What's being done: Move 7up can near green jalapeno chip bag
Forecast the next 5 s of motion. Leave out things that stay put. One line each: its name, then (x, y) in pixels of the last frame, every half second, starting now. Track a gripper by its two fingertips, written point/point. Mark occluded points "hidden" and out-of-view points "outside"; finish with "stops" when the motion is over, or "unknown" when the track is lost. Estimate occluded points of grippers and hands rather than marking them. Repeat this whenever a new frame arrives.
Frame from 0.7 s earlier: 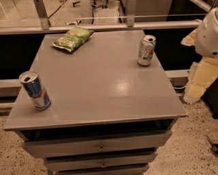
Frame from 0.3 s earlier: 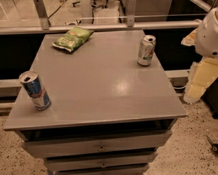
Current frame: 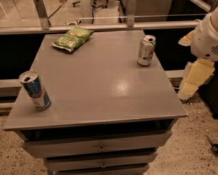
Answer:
silver 7up can: (146, 51) (146, 51) (146, 51) (146, 51) (144, 51) (143, 46) (138, 45) (130, 45) (123, 44) (100, 39) (82, 38)
robot gripper with yellow fingers: (182, 97)/(180, 42) (166, 87)/(173, 43) (152, 78)/(167, 42) (142, 70)/(159, 40) (132, 60)/(145, 43) (133, 52)/(141, 40) (129, 49)/(135, 38) (122, 48)/(127, 38) (115, 48)/(120, 38) (92, 43)/(97, 34) (74, 42)/(79, 33)

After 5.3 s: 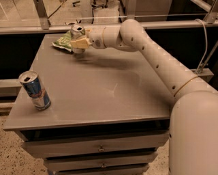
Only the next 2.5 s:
robot gripper with yellow fingers: (71, 43)/(76, 33) (70, 45)/(75, 35) (71, 45)/(76, 35) (71, 51)/(81, 32) (81, 50)/(97, 26) (97, 44)/(119, 19)

